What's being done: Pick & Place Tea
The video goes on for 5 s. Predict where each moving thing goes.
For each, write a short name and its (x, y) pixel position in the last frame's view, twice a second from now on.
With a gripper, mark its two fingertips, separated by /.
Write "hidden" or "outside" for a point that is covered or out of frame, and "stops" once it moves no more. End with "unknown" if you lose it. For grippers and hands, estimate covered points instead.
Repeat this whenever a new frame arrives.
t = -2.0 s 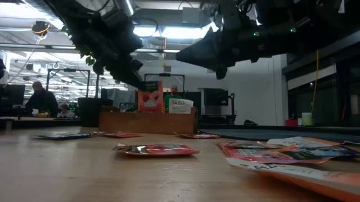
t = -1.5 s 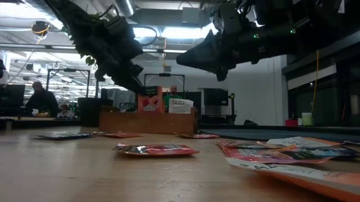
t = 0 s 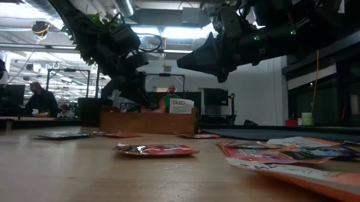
robot's left gripper: (150, 103)/(148, 105) (152, 100)/(150, 102) (153, 74)/(152, 76) (139, 50)/(139, 50) (130, 43)/(130, 43) (130, 68)/(130, 67) (133, 87)/(132, 87) (133, 86)/(133, 86) (136, 82)/(136, 82) stops
robot's right gripper: (177, 60)/(177, 60) (177, 60)/(177, 60) (178, 59)/(178, 59) (193, 48)/(193, 49) (228, 52)/(228, 52) (278, 71)/(278, 72) (290, 63)/(290, 64) (308, 83)/(311, 92) (315, 115)/(321, 126) (314, 127)/(323, 139) (306, 132)/(316, 144)

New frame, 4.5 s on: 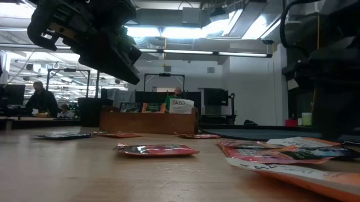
white and orange Tazo tea packet: (304, 143) (302, 143) (300, 142) (297, 140) (277, 103) (258, 66) (236, 40) (212, 21) (198, 11) (195, 6) (195, 2)
robot's left gripper: (137, 81)/(137, 81) (137, 81)/(137, 81) (137, 81)/(137, 81) (137, 81)/(137, 81) (153, 68)/(151, 67) (172, 47)/(172, 43) (185, 24)/(189, 13) (186, 18)/(189, 6) (188, 23)/(193, 13) (183, 14)/(190, 6) (181, 6)/outside
robot's right gripper: (314, 127)/(323, 139) (306, 132)/(316, 144) (310, 139)/(317, 146) (315, 144)/(315, 144) (299, 115)/(299, 116) (264, 70)/(264, 70) (249, 38)/(249, 38) (224, 14)/(224, 14) (199, 9)/(199, 9) (203, 6)/(203, 6) outside

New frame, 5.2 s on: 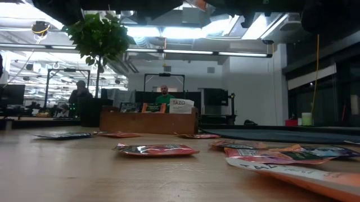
white and orange Tazo tea packet: (195, 1) (195, 1) (196, 0) hidden (179, 6) (173, 11) (166, 20) (161, 32) (175, 41) (182, 41) (185, 40)
robot's left gripper: (182, 1)/outside outside outside outside outside (156, 11)/(156, 11) (150, 20)/(150, 20) (141, 32)/(141, 32) (156, 42)/(156, 42) (166, 39)/(166, 39) (169, 36)/(169, 36)
robot's right gripper: outside outside outside outside outside outside outside/(207, 6) outside/(189, 10) outside/(191, 12) (194, 9)/(197, 21) (191, 13)/(192, 23)

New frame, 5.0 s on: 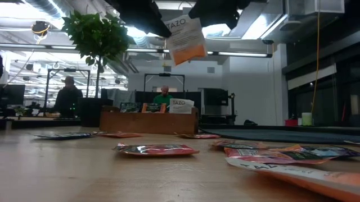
white and orange Tazo tea packet: (186, 40) (185, 41) (185, 41) (185, 42) (185, 47) (183, 64) (181, 76) (181, 85) (183, 90) (181, 97) (181, 104)
robot's left gripper: (169, 36)/(169, 36) (169, 38)/(169, 38) (169, 37)/(169, 37) (171, 37)/(170, 36) (152, 25)/(146, 20) (119, 28)/(119, 27) (111, 44)/(111, 44) (113, 44)/(112, 44) (115, 40)/(115, 40) stops
robot's right gripper: (189, 12)/(191, 22) (187, 11)/(188, 17) (188, 14)/(188, 14) (188, 15)/(188, 16) (189, 21)/(189, 21) (189, 52)/(189, 52) (184, 56)/(184, 56) (186, 70)/(186, 70) (188, 74)/(188, 74) (184, 81)/(184, 81) (184, 86)/(184, 86)

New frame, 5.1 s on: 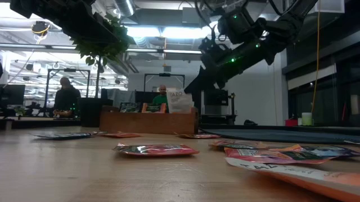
white and orange Tazo tea packet: (181, 105) (180, 106) (180, 108) (181, 110) (182, 113) stops
robot's left gripper: (115, 40)/(115, 40) (115, 40)/(115, 40) (115, 40)/(115, 40) (115, 40)/(115, 40) (115, 40)/(115, 40) (115, 40)/(115, 40) (113, 44)/(113, 43) (113, 44)/(113, 43) (115, 45)/(114, 44) (113, 67)/(112, 67) (107, 86)/(107, 86)
robot's right gripper: (184, 88)/(184, 89) (184, 90)/(184, 90) (185, 91)/(185, 91) (185, 95)/(185, 95) (184, 94)/(186, 95) (174, 77)/(176, 77) (177, 49)/(178, 50) (181, 48)/(182, 49) (187, 55)/(188, 56) (185, 69)/(185, 70) (188, 69)/(188, 69)

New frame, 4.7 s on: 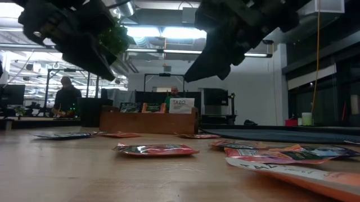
red-orange foil tea packet: (156, 150) (156, 150) (156, 150) (156, 150) (156, 150) (157, 148) (146, 148) (141, 145) stops
robot's left gripper: (112, 78)/(112, 78) (105, 90)/(105, 90) (97, 85)/(97, 85) (75, 93)/(74, 93) (78, 92)/(77, 91) (80, 90)/(78, 89) (90, 89)/(89, 88) (101, 98)/(101, 90) (105, 115)/(111, 100) (105, 143)/(115, 125) (108, 142)/(118, 125)
robot's right gripper: (185, 75)/(185, 75) (191, 77)/(191, 77) (174, 90)/(174, 90) (179, 118)/(179, 118) (178, 125)/(178, 125) (178, 136)/(178, 136) (173, 145)/(173, 145) (174, 146)/(174, 146) (172, 143)/(172, 143) (168, 141)/(168, 141) (166, 139)/(166, 139)

